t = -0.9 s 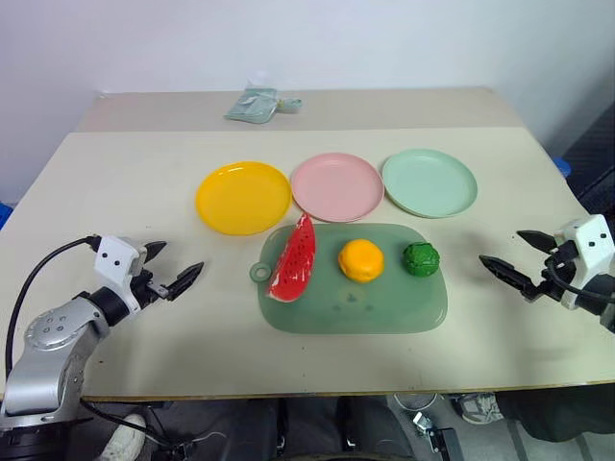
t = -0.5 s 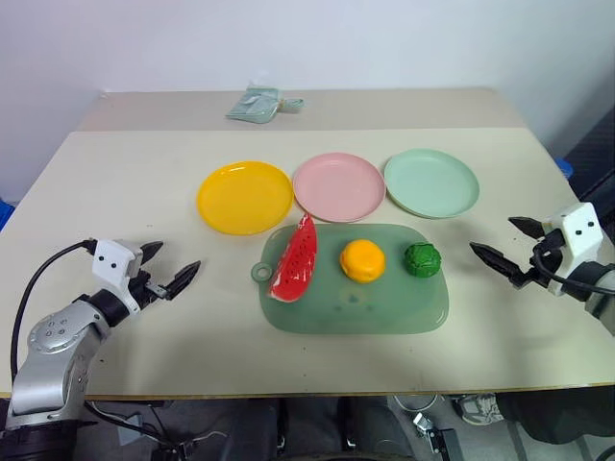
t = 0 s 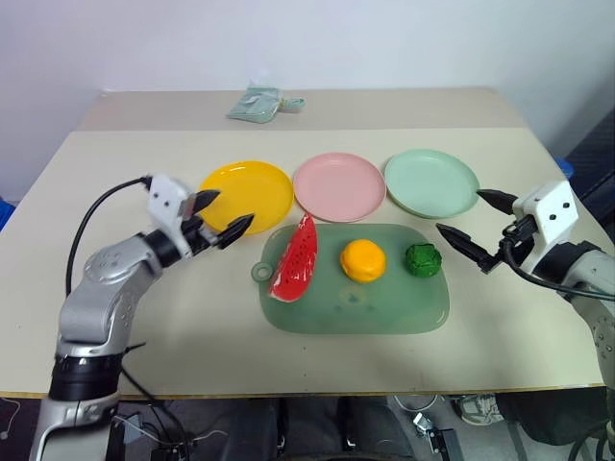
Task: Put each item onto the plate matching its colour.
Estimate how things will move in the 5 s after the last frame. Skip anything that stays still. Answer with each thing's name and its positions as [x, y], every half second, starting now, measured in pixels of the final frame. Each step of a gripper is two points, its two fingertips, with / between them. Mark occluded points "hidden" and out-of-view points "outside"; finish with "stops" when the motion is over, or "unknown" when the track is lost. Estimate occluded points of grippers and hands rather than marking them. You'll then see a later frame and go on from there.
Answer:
red watermelon slice: [294, 262] [294, 262] [300, 256] [298, 254] [298, 254] [298, 250] [312, 191] [339, 174] [364, 187] [373, 192] [378, 193]
orange fruit: [362, 260] [362, 260] [366, 261] [367, 261] [368, 260] [368, 260] [368, 260] [368, 260] [368, 260] [373, 260] [377, 261]
green round vegetable: [422, 259] [422, 259] [426, 260] [426, 260] [428, 259] [429, 259] [429, 259] [429, 259] [429, 259] [433, 262] [436, 263]
left gripper: [220, 191]/[255, 214] [280, 225]/[307, 253] [300, 197]/[318, 211] [336, 161]/[347, 165] [304, 184]/[328, 209] [296, 218]/[313, 236] [310, 171]/[320, 179] [339, 156]/[349, 161] [306, 134]/[337, 145] [340, 203]/[356, 239] [371, 233]/[378, 275]
right gripper: [476, 191]/[435, 224] [408, 223]/[379, 262] [394, 226]/[366, 267] [387, 219]/[359, 260] [389, 224]/[361, 265] [382, 226]/[355, 269] [379, 221]/[352, 263] [380, 211]/[351, 252] [397, 215]/[367, 254] [426, 235]/[398, 274] [432, 242]/[401, 281]

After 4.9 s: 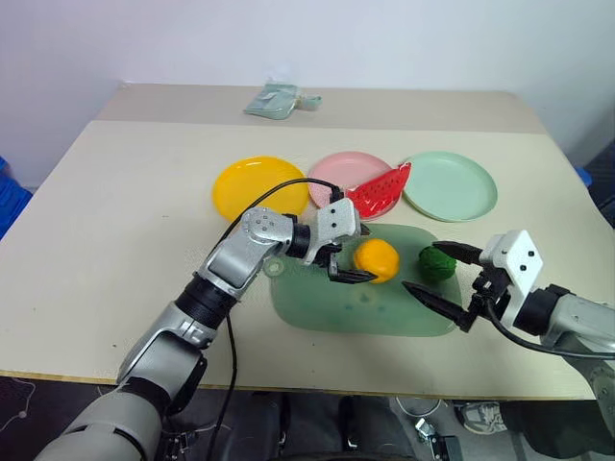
red watermelon slice: [378, 193] [378, 193] [380, 193] [378, 193] [375, 193] [377, 192] [376, 192] [371, 191] [366, 190] stops
orange fruit: [376, 260] [384, 262] [390, 261] [389, 263] [319, 207] [250, 174] [257, 181] stops
green round vegetable: [436, 263] [436, 263] [438, 264] [436, 263] [436, 263] [438, 264] [437, 264] [437, 247] [437, 230] [442, 195] [442, 190]
left gripper: [371, 231]/[379, 277] [373, 240]/[377, 267] [369, 223]/[382, 262] [385, 239]/[393, 282] [309, 193]/[327, 222] [236, 165]/[263, 181] [244, 165]/[276, 181] [277, 194]/[305, 222] [311, 223]/[333, 262] [306, 230]/[331, 267] [261, 228]/[293, 257]
right gripper: [431, 243]/[401, 281] [434, 240]/[403, 279] [431, 240]/[401, 278] [438, 251]/[406, 286] [438, 244]/[406, 281] [425, 231]/[394, 270] [420, 226]/[388, 261] [432, 223]/[404, 249] [445, 221]/[420, 237] [462, 201]/[435, 214] [478, 216]/[447, 235]

